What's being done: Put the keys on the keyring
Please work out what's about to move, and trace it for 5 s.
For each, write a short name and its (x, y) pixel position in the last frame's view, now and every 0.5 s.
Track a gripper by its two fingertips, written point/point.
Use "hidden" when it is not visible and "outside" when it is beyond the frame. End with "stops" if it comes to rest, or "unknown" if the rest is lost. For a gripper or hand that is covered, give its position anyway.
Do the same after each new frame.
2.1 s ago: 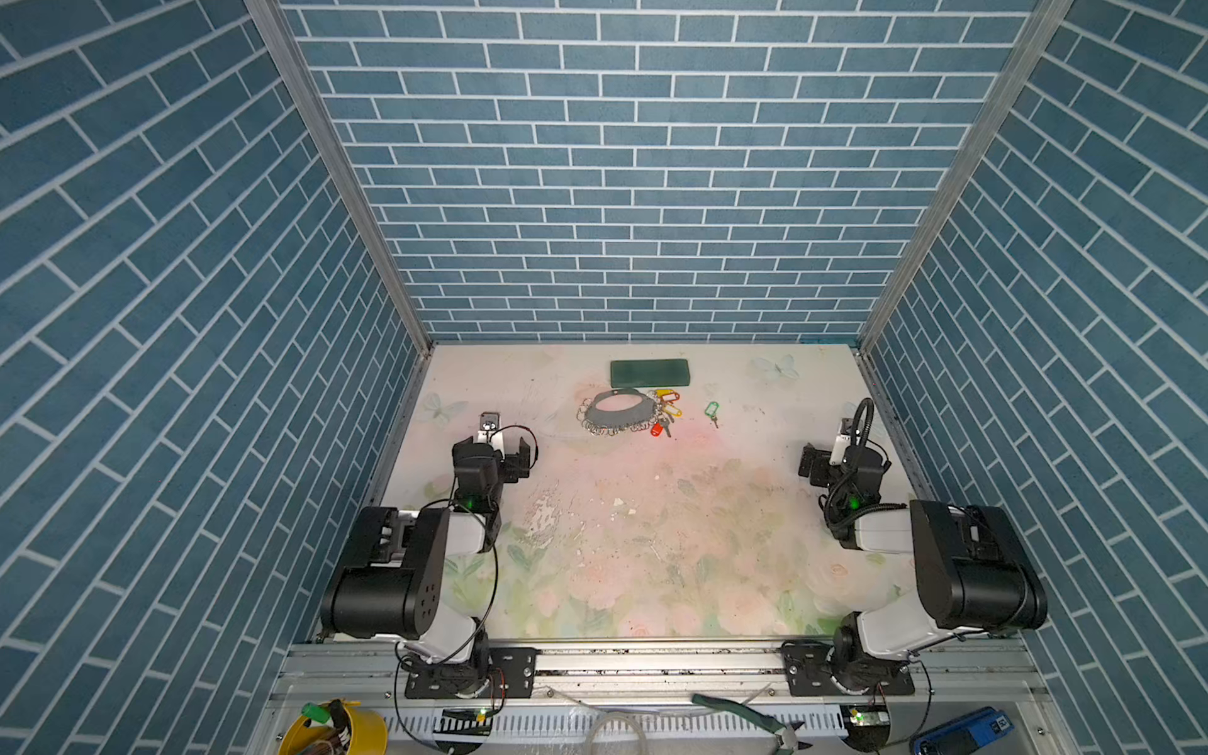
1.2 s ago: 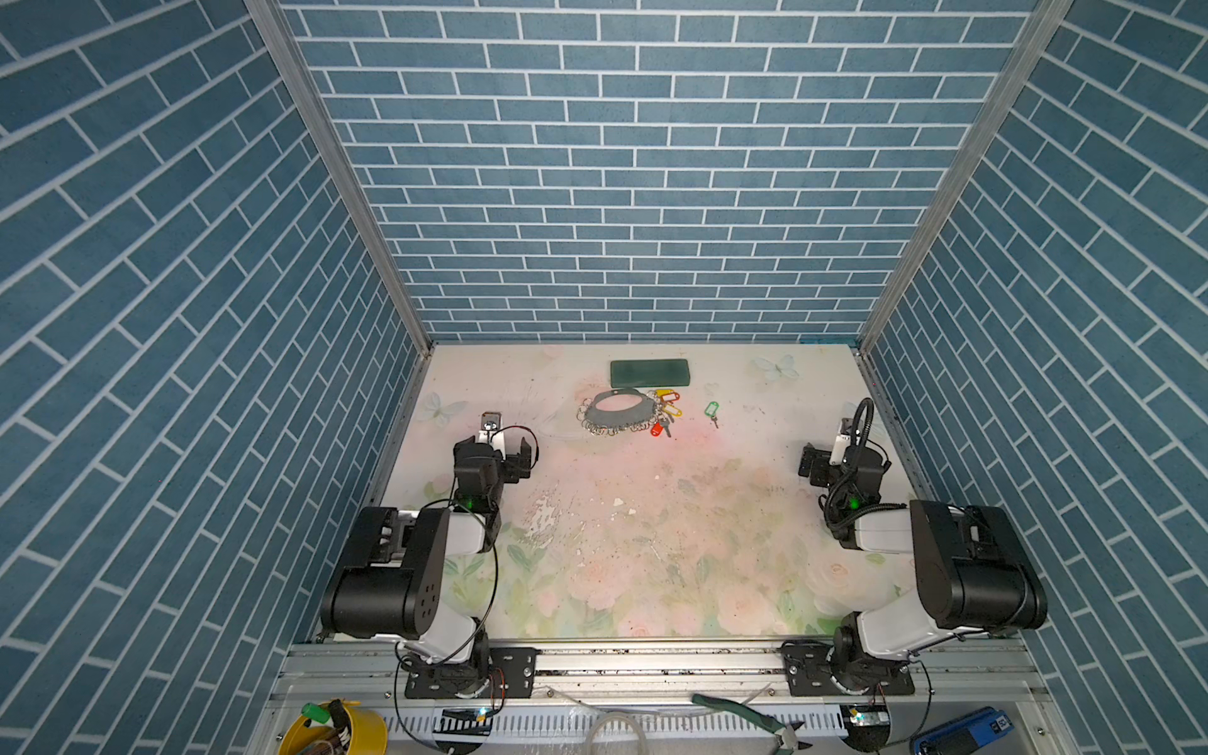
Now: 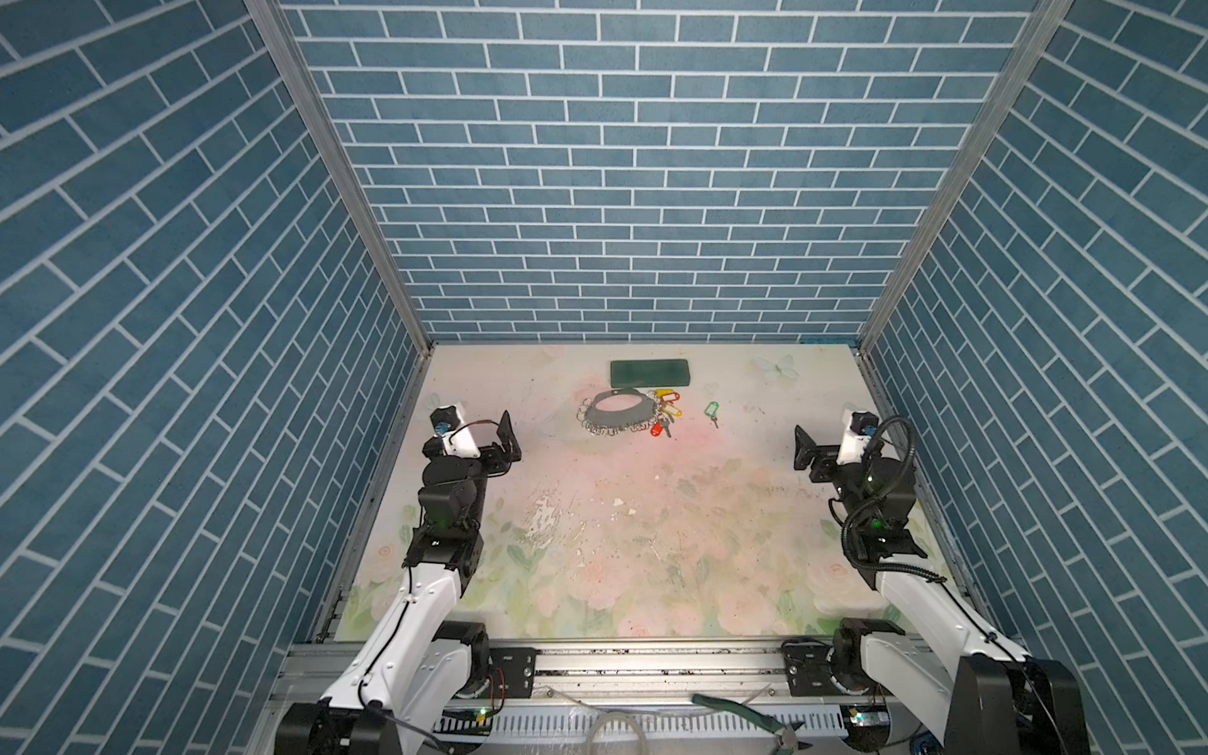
grey metal keyring plate with rings and tags: (621, 410) (621, 410) (621, 410) (621, 410) (621, 410) (616, 428) (611, 456) (608, 506) stops
robot's left gripper: (455, 422)/(506, 413) (465, 461)/(505, 437) (543, 438)/(584, 425) (614, 405)/(655, 408) (624, 407)/(662, 414) (624, 410)/(661, 418) (604, 452)/(644, 459) (606, 500)/(649, 507) (586, 495)/(632, 501) (530, 488)/(580, 500) (530, 491)/(578, 506)
robot's right gripper: (800, 427)/(847, 427) (824, 438)/(865, 458) (808, 461)/(845, 482) (804, 463)/(840, 484) (802, 462)/(837, 484) (801, 462)/(837, 484) (800, 465)/(835, 488) (793, 474)/(828, 499) (748, 446)/(779, 462) (708, 411)/(732, 420) (695, 407)/(716, 413)

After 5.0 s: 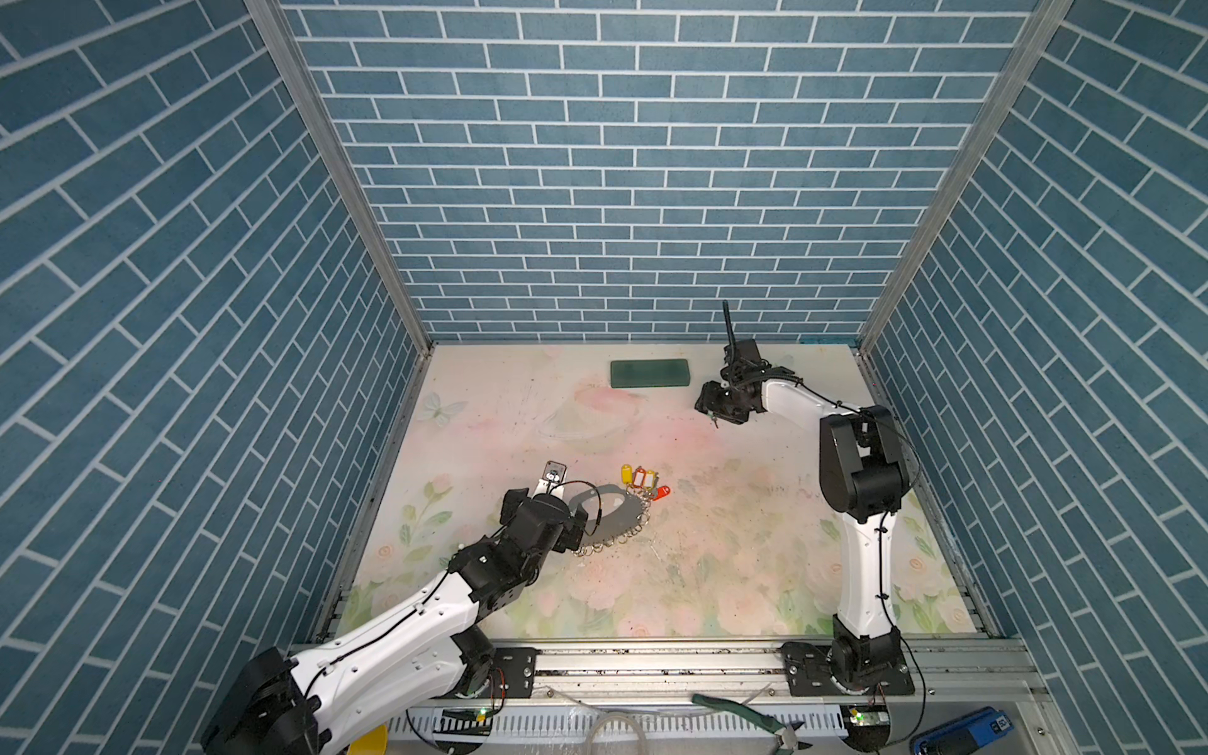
key with green tag: (712, 411) hidden hidden hidden hidden (697, 506) stops
robot's left gripper: (530, 491)/(578, 506) (533, 490)/(580, 505) (531, 486)/(579, 501) (529, 485)/(577, 498) (567, 483)/(608, 505) (617, 480)/(652, 510) (630, 471)/(662, 502) (612, 457)/(646, 483) (600, 452)/(638, 474) (624, 472)/(647, 486) (642, 480)/(653, 487)
robot's right gripper: (695, 407)/(716, 413) (691, 408)/(711, 413) (681, 425)/(696, 426) (677, 463)/(686, 462) (695, 501)/(708, 499) (747, 476)/(783, 475) (750, 475)/(787, 474) (751, 476)/(789, 474) (735, 486)/(770, 482) (730, 482)/(761, 480) (735, 475)/(766, 474)

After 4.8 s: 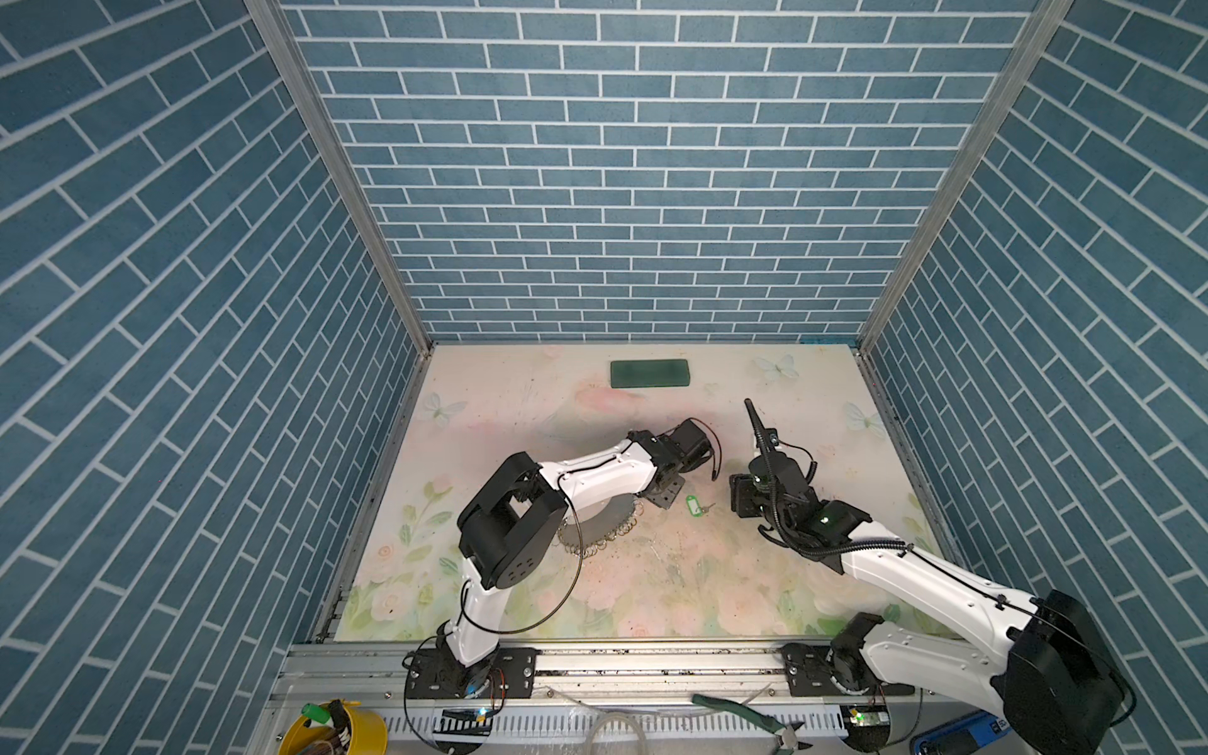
robot's left gripper: (641, 478)/(657, 488) (640, 487)/(648, 492) (638, 489)/(644, 494) (635, 487)/(641, 491) (634, 488)/(646, 495) (633, 497)/(646, 507) (637, 497)/(645, 503) (632, 498)/(643, 506) (622, 506)/(633, 514) (615, 508)/(625, 514) (606, 506)/(616, 511)
robot's right gripper: (732, 478)/(763, 477) (737, 474)/(767, 473) (737, 474)/(768, 473) (736, 476)/(767, 475) (735, 478)/(766, 477) (736, 478)/(766, 477) (736, 479)/(767, 478) (736, 478)/(767, 478) (734, 482)/(764, 481) (721, 489)/(748, 488) (666, 484)/(679, 483)

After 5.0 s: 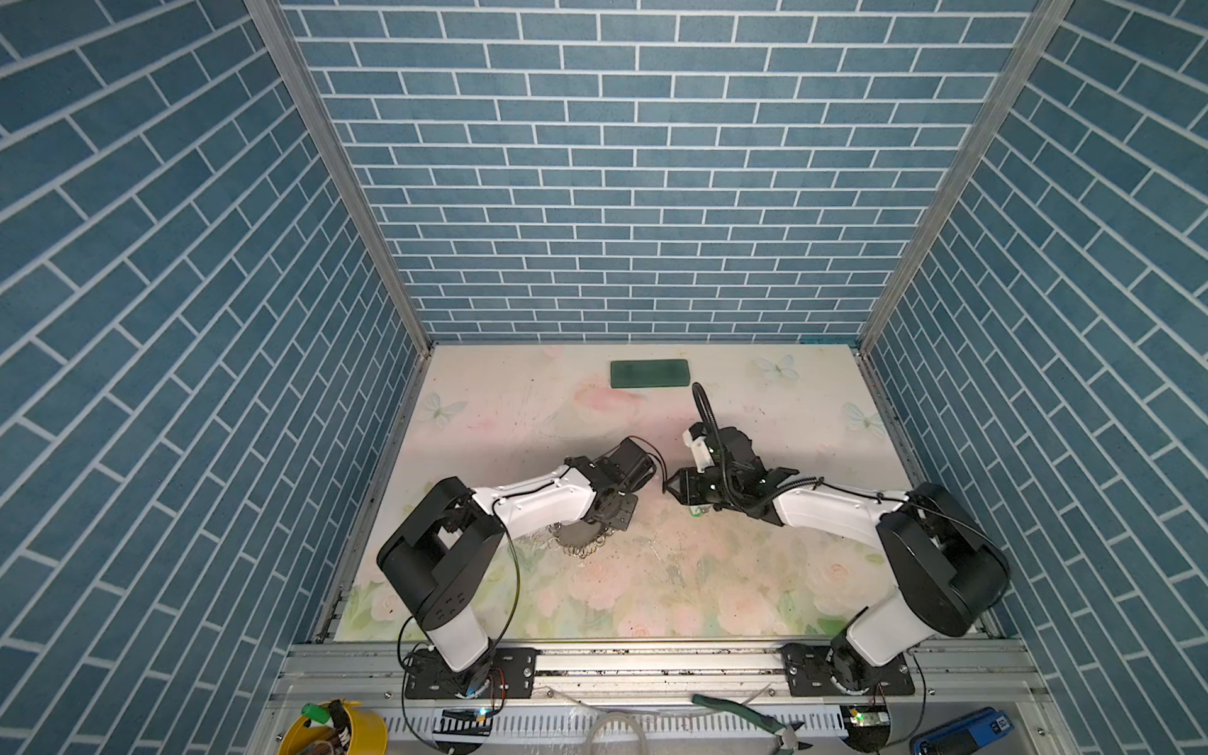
grey metal keyring plate with rings and tags: (587, 519) (593, 517) (595, 517) (597, 517) (600, 515) (635, 504) (644, 516) (647, 516) (649, 520) (658, 536) (640, 540)
robot's left gripper: (606, 506)/(616, 511) (589, 506)/(605, 511) (587, 514)/(603, 517) (589, 513)/(605, 516) (588, 510)/(605, 513) (582, 470)/(608, 479) (601, 471)/(622, 490) (614, 473)/(635, 505) (631, 493)/(641, 516) (642, 505)/(646, 520) (650, 511)/(651, 518)
robot's right gripper: (666, 484)/(679, 483) (635, 496)/(645, 494) (627, 500)/(636, 498) (627, 503)/(631, 502) (635, 503)/(635, 503) (644, 475)/(644, 474) (651, 488)/(651, 488) (663, 490)/(663, 489) (665, 497)/(665, 496) (657, 512)/(657, 512) (653, 518)/(653, 518)

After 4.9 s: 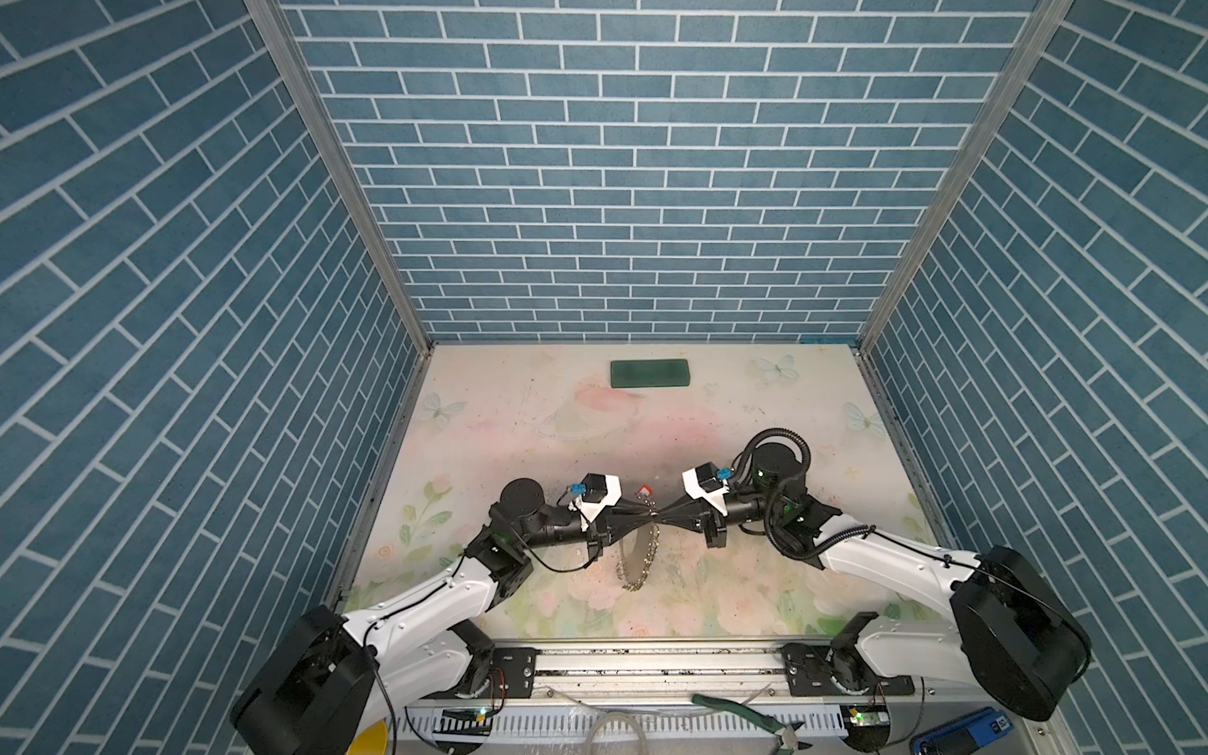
grey metal keyring plate with rings and tags: (640, 540) (640, 540) (672, 530) (666, 536) (660, 541) (655, 543) (657, 533) stops
robot's right gripper: (654, 518)/(654, 518) (653, 516)/(653, 516) (666, 513)/(666, 507) (675, 506)/(676, 498) (670, 519)/(670, 512) (667, 520)/(667, 516) (668, 506)/(668, 506) (670, 496)/(670, 496) (664, 502)/(664, 502) (658, 506)/(658, 506) (665, 507)/(666, 498)

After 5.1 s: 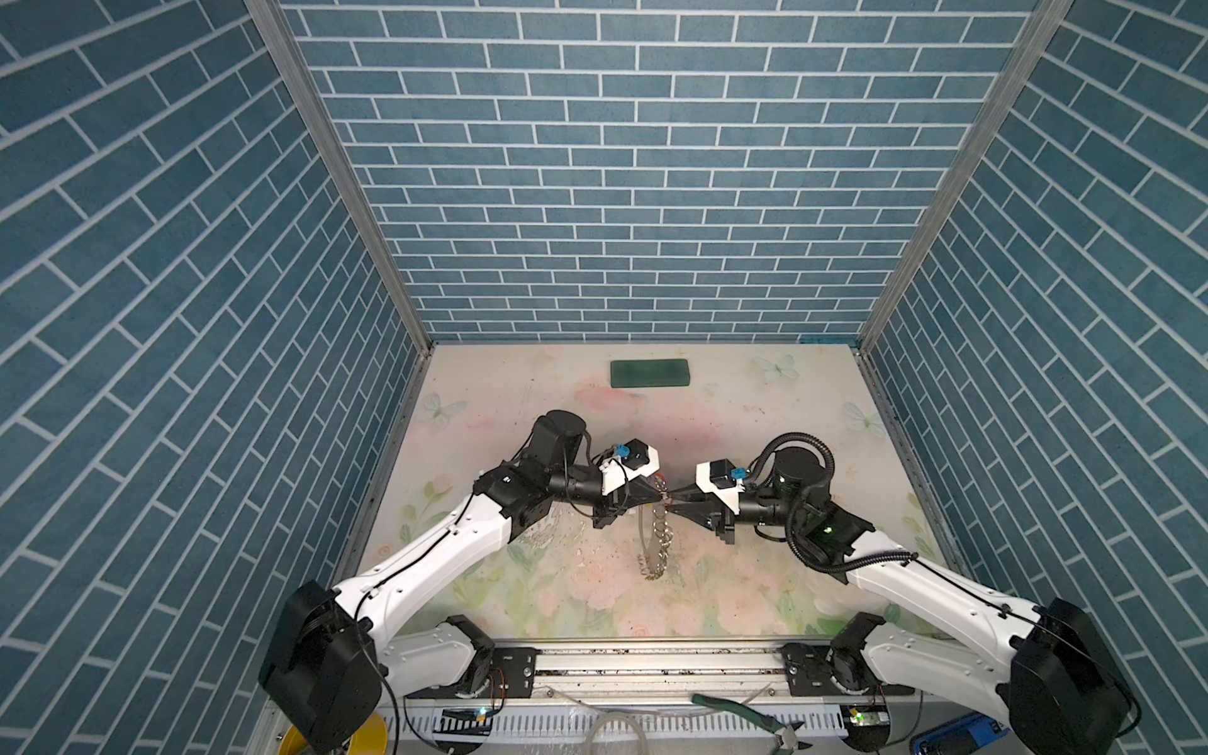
robot's left gripper: (661, 497)/(661, 498) (658, 523)/(658, 524) (658, 524)/(658, 524) (656, 520)/(657, 524) (650, 502)/(652, 518) (656, 504)/(657, 512) (656, 506)/(656, 510) (657, 508)/(657, 509) (652, 511)/(652, 512) (656, 523)/(656, 523) (655, 525)/(655, 526)
robot's right gripper: (666, 507)/(667, 497) (668, 524)/(668, 514) (664, 525)/(664, 522) (662, 520)/(662, 520) (667, 507)/(667, 507) (662, 503)/(662, 503) (661, 504)/(661, 504) (660, 507)/(660, 507) (673, 514)/(674, 505) (664, 521)/(664, 514) (659, 525)/(659, 520)

